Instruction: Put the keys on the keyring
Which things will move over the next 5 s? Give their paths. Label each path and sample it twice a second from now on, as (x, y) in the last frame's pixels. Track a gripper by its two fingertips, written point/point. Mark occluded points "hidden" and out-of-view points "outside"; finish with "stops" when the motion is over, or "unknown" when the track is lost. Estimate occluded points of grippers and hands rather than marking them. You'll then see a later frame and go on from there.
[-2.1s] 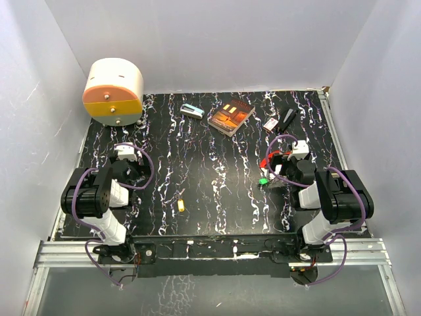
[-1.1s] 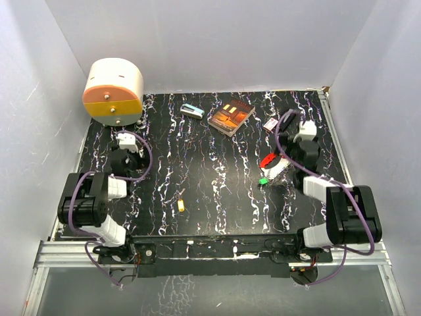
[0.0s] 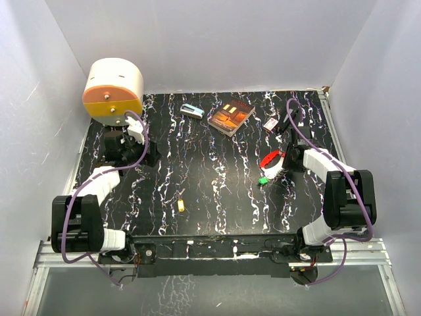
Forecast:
red-handled metal keyring: (274, 164) (274, 164) (274, 164) (274, 164) (274, 164) (274, 162) (248, 164) (218, 171) (206, 179) (205, 183) (206, 184)
key with green tag: (263, 182) (263, 182) (263, 182) (263, 182) (263, 181) (263, 180) (235, 179) (209, 188) (203, 200) (202, 203) (202, 204)
robot's left gripper: (144, 148)/(161, 154) (145, 148)/(162, 154) (145, 148)/(162, 154) (145, 148)/(162, 154) (145, 148)/(162, 154) (145, 148)/(162, 154) (157, 133)/(170, 142) (165, 143)/(175, 155) (175, 142)/(183, 152) (190, 156)/(194, 164) (194, 164)/(197, 172)
robot's right gripper: (287, 167)/(294, 169) (292, 164)/(298, 166) (291, 161)/(296, 163) (290, 161)/(295, 163) (289, 163)/(294, 165) (290, 163)/(291, 164) (261, 145)/(262, 145) (217, 160)/(218, 160) (198, 164)/(198, 163) (197, 168)/(198, 168) (197, 169)/(197, 168)

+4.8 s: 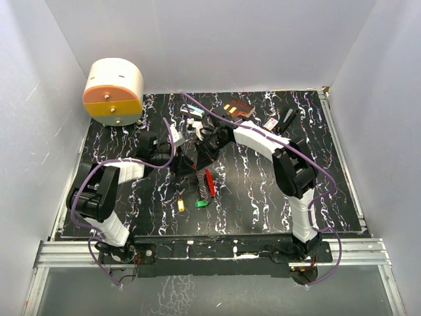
red-handled metal keyring: (205, 184) (207, 183) (209, 183) (208, 185) (205, 190) (201, 193) stops
key with green tag: (201, 204) (203, 204) (205, 204) (205, 205) (198, 209) (195, 212) (193, 213) (192, 213) (189, 213) (187, 213) (190, 209)
robot's left gripper: (193, 164)/(196, 171) (197, 168)/(198, 172) (198, 170)/(199, 171) (199, 173)/(199, 175) (199, 178)/(198, 181) (199, 181)/(198, 184) (199, 183)/(198, 185) (199, 183)/(198, 186) (199, 183)/(199, 185) stops
robot's right gripper: (197, 169)/(197, 168) (196, 169)/(197, 169) (197, 171)/(197, 170) (197, 172)/(197, 172) (197, 176)/(197, 176) (197, 177)/(197, 177) (196, 179)/(196, 178) (196, 179)/(196, 178) (196, 179)/(196, 178) (196, 179)/(197, 178) (198, 175)/(200, 171)

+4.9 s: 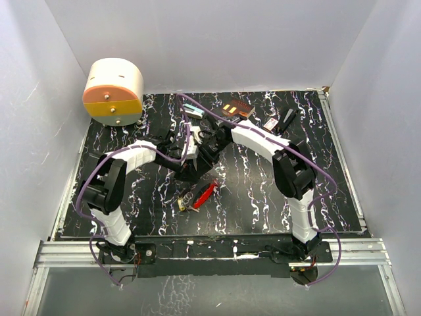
red-handled metal keyring: (201, 195) (202, 196) (203, 178) (201, 168) (199, 170) (197, 176) (192, 182) (189, 189) (187, 191) stops
key with green tag: (189, 209) (191, 213) (195, 205) (194, 190) (192, 190) (187, 195) (180, 197) (174, 201) (174, 203) (174, 203) (176, 206)
robot's left gripper: (200, 182)/(200, 183) (200, 184)/(199, 185) (200, 172)/(200, 173) (199, 154)/(199, 155) (198, 162)/(198, 163) (201, 161)/(201, 162) (200, 170)/(199, 172) (195, 181)/(194, 182) stops
robot's right gripper: (197, 176)/(199, 173) (208, 154)/(211, 150) (218, 149)/(224, 143) (221, 139)/(237, 130) (217, 165)/(223, 159) (213, 168)/(217, 164) (208, 171)/(212, 168) (208, 176)/(213, 170) (200, 181)/(204, 174) (198, 185)/(200, 179) (196, 184)/(198, 180)

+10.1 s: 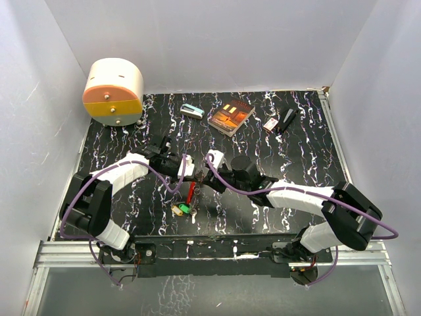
robot's right gripper: (203, 180)/(203, 179) (204, 181)/(207, 176) (204, 181)/(207, 176) (203, 183)/(206, 177) (203, 182)/(204, 180) (204, 182)/(205, 180) (206, 179)/(212, 171) (207, 178)/(211, 171) (204, 183)/(208, 176) (203, 178)/(204, 176) (209, 175)/(212, 171)

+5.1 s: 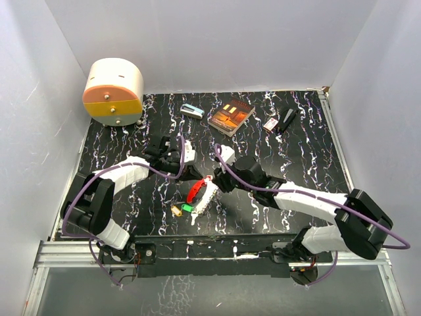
robot's left gripper: (202, 177)/(202, 179) (197, 169)/(198, 181) (195, 165)/(198, 180) (196, 164)/(198, 179) (197, 163)/(199, 179) (198, 162)/(200, 178) (199, 161)/(201, 177) (199, 161)/(201, 178) (198, 160)/(201, 179) (199, 159)/(201, 180) (203, 155)/(205, 175)
robot's right gripper: (212, 180)/(216, 176) (214, 191)/(219, 186) (213, 188)/(219, 184) (216, 186)/(222, 183) (219, 184)/(223, 182) (226, 176)/(232, 175) (223, 181)/(231, 181) (220, 179)/(227, 180) (221, 181)/(227, 182) (224, 181)/(225, 181) (223, 171)/(224, 171)

